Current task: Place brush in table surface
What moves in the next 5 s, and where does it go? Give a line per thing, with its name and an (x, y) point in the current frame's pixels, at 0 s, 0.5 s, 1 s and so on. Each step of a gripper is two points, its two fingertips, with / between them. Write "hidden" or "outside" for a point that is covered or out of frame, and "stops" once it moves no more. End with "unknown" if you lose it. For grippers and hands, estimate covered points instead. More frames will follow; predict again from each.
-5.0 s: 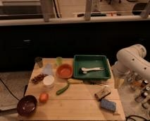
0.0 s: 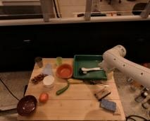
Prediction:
robot's right gripper: (107, 78)/(98, 65) (107, 77)/(98, 64) (107, 76)/(97, 64) (106, 75)/(96, 63) (106, 74)/(95, 63) (106, 74)/(95, 63) (106, 73)/(94, 63) (103, 73)/(92, 63) (99, 72)/(89, 62) (96, 72)/(87, 63) (96, 74)/(87, 65)

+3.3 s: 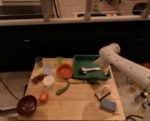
robot's right gripper: (104, 73)/(93, 63) (101, 73)/(90, 62) (97, 72)/(87, 62) (96, 74)/(86, 64) (96, 74)/(87, 65) (95, 74)/(88, 67) (93, 71)/(91, 70) (93, 70)/(93, 69) (95, 67)/(94, 66) (94, 63)/(93, 63) (96, 65)/(95, 64)

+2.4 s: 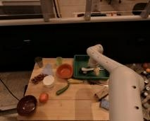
white dish brush with black bristles: (90, 70) (90, 70) (90, 71) (90, 72) (90, 72) (90, 73) (90, 73) (90, 74) (90, 74) (90, 76) (90, 78)
robot's right gripper: (95, 75)/(87, 67) (93, 72)/(90, 69) (93, 70)/(92, 70) (94, 67)/(94, 67) (94, 64)/(94, 63) (95, 64)/(95, 63) (96, 66)/(95, 65) (94, 69)/(94, 69) (92, 72)/(91, 72) (91, 76)/(88, 73) (89, 79)/(87, 77)

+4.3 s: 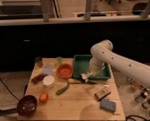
white dish brush with black bristles: (90, 75) (90, 77) (90, 80) (89, 83) (89, 85) (89, 88) (88, 91) (88, 94) (88, 96) (87, 99) (87, 101)
robot's right gripper: (92, 74)/(90, 73) (90, 78)/(87, 74) (88, 81)/(87, 80) (87, 83)/(87, 82) (87, 86)/(86, 85) (86, 91)/(85, 90) (85, 94)/(84, 93) (86, 95)/(85, 94) (86, 96)/(85, 95) (87, 97)/(86, 96) (88, 99)/(85, 97)

